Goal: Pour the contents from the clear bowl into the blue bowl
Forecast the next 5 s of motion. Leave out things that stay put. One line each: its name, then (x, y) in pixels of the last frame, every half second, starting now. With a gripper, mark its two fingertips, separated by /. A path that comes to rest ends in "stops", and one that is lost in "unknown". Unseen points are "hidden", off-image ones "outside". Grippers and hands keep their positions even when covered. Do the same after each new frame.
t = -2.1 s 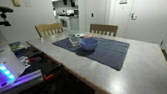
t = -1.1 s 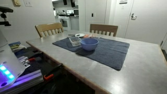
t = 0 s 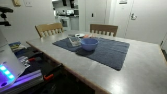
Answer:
gripper: (73, 7)/(66, 6) (72, 11)/(64, 10) (73, 16)/(66, 15) (76, 20)/(68, 19) (77, 23)/(71, 22) (77, 26)/(72, 24) (76, 29)/(71, 27) (77, 31)/(72, 29) (77, 33)/(72, 31) (76, 34)/(72, 32) (74, 36)/(70, 33)

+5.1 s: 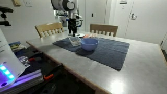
clear plastic container: (75, 41) (75, 41) (75, 41) (75, 41) (75, 41) (75, 40) (76, 40) (76, 39) (78, 36) (80, 34) (79, 33)
pile of brown nuts: (75, 42) (75, 42) (75, 42) (75, 41) (75, 41) (76, 40) (77, 40) (77, 39) (79, 37) (80, 34) (79, 33)
gripper: (74, 36)/(70, 34) (74, 37)/(71, 35) (75, 38)/(71, 36) (75, 38)/(72, 35) (76, 39)/(73, 37) (75, 39)/(74, 39) (75, 38)/(74, 37) (75, 38)/(74, 38) (76, 35)/(76, 35) (76, 32)/(76, 31) (74, 30)/(73, 30)

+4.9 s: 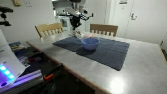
clear plastic container: (79, 33) (79, 33) (80, 31) (82, 29) (82, 30) (83, 30) (82, 31) (81, 32) (80, 33) (79, 32) (78, 30)
pile of brown nuts: (79, 33) (80, 33) (83, 33) (85, 32) (85, 33) (85, 33) (85, 33) (84, 35) (83, 36) (82, 35) (80, 34)
gripper: (74, 30)/(74, 30) (74, 30)/(73, 29) (75, 27)/(74, 27) (76, 25)/(75, 24) (76, 24)/(75, 24) (76, 24)/(75, 23) (75, 23)/(75, 22) (74, 24)/(73, 24) (74, 25)/(73, 24) (74, 25)/(73, 24) (71, 22)/(70, 21)

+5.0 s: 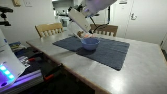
clear plastic container: (78, 30) (77, 27) (79, 26) (82, 27) (82, 25) (82, 23) (82, 21) (82, 21) (83, 22) (84, 23) (84, 25)
pile of brown nuts: (80, 34) (80, 32) (81, 31) (83, 33) (83, 31) hidden hidden hidden hidden hidden hidden
gripper: (71, 22)/(70, 21) (72, 18)/(71, 17) (75, 17)/(74, 16) (78, 18)/(77, 17) (79, 16)/(79, 15) (80, 14)/(80, 13) (82, 11)/(82, 11) (83, 12)/(83, 11) (84, 12)/(83, 11) (83, 13)/(83, 13) (81, 16)/(81, 16)

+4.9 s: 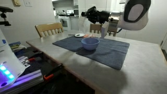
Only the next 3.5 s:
clear plastic container: (84, 25) (82, 28) (79, 31) (77, 35) (77, 38) (76, 39) (75, 41) (74, 42)
gripper: (82, 16)/(82, 15) (79, 20)/(78, 19) (75, 25)/(75, 25) (72, 28)/(71, 28) (74, 33)/(73, 32) (73, 35)/(72, 35) (71, 38)/(70, 38) (72, 39)/(69, 38)

